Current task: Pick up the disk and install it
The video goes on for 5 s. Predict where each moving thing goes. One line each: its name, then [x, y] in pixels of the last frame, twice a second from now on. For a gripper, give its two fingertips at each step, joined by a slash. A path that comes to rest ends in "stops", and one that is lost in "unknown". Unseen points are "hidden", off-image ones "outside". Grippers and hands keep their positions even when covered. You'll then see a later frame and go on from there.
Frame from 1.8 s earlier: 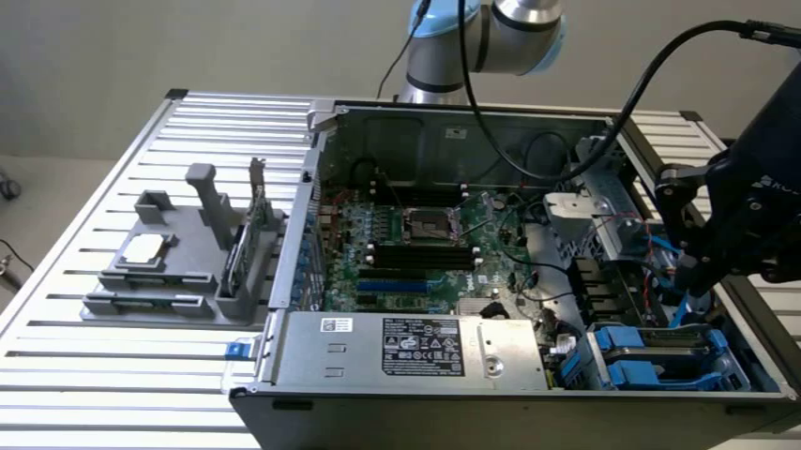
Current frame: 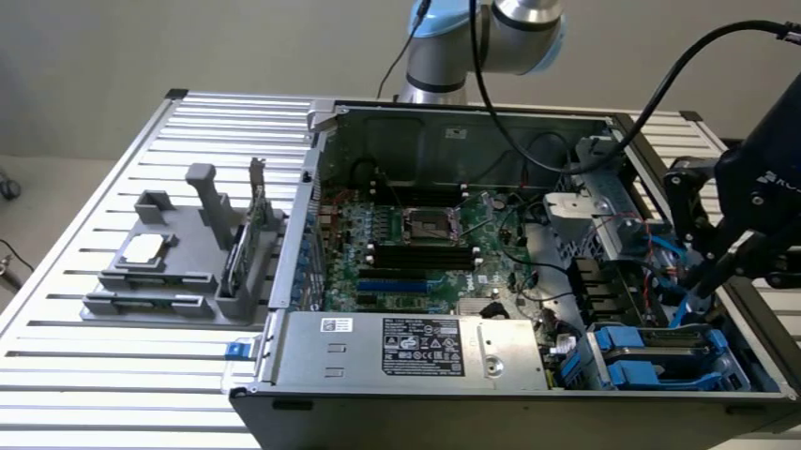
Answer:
gripper: [701, 290]/[690, 285] [713, 290]/[703, 284] [726, 291]/[713, 284] [729, 298]/[708, 285] [727, 306]/[707, 293] [727, 316]/[707, 303] [721, 323]/[702, 309] [715, 328]/[697, 314] stops

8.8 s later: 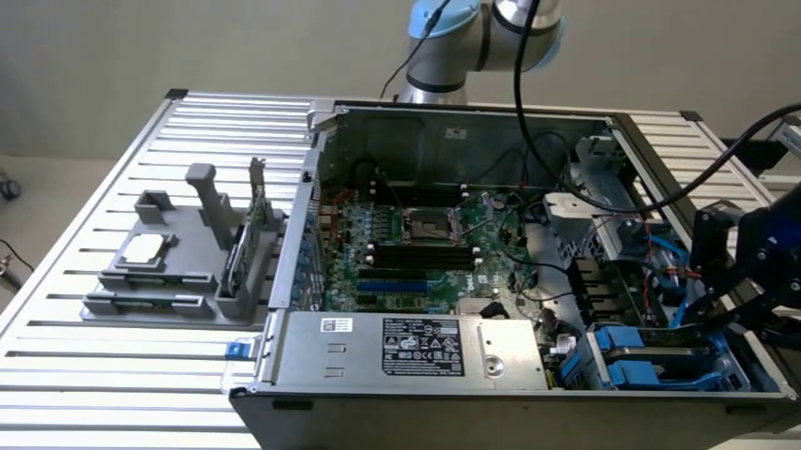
gripper: [706, 327]/[692, 312] [700, 323]/[694, 316] [699, 322]/[693, 316] [704, 315]/[699, 309] [696, 313]/[690, 306] [688, 313]/[683, 306] [684, 313]/[679, 306] [680, 313]/[675, 306] [677, 313]/[673, 306] [678, 317]/[673, 310] [681, 324]/[676, 317]

